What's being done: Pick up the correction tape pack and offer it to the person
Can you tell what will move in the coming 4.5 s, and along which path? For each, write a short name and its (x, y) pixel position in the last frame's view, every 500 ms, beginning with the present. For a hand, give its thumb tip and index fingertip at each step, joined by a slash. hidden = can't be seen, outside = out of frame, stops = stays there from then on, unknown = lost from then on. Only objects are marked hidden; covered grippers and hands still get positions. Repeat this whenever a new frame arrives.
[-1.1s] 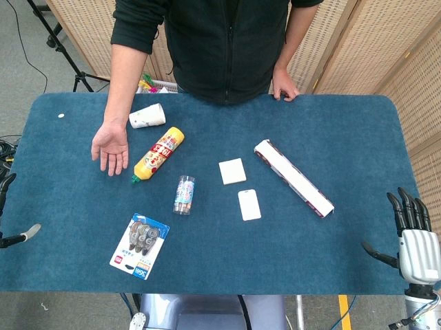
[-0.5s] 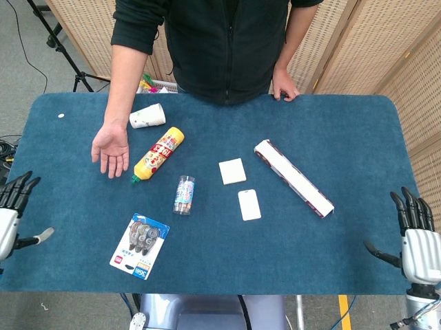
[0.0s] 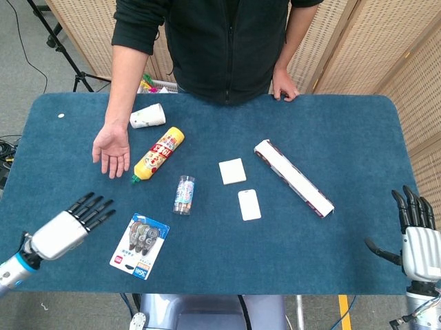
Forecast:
correction tape pack: (140, 246) (140, 246) (141, 246) (142, 243) (133, 207) (107, 165) (98, 154) (105, 154) (110, 151) (111, 151)
left robot hand: (85, 238)/(115, 211) (131, 248)/(155, 237) (145, 251)/(164, 246) (146, 246)/(164, 241) (134, 209)/(151, 195) (104, 164)/(112, 142) (93, 150)/(96, 126) (99, 154)/(101, 121) (94, 162)/(93, 111) (81, 169)/(76, 111)
right robot hand: (366, 239)/(393, 190) (369, 238)/(399, 189) (375, 236)/(407, 188) (376, 236)/(409, 188) (374, 237)/(407, 189) stops
human hand on the left: (95, 162)/(104, 173) (96, 163)/(105, 174) (96, 163)/(105, 174) (96, 163)/(105, 174) (96, 164)/(105, 175) (95, 163)/(105, 174) (93, 163)/(103, 174) (93, 164)/(99, 174) (92, 164)/(94, 173) (92, 163)/(94, 173)

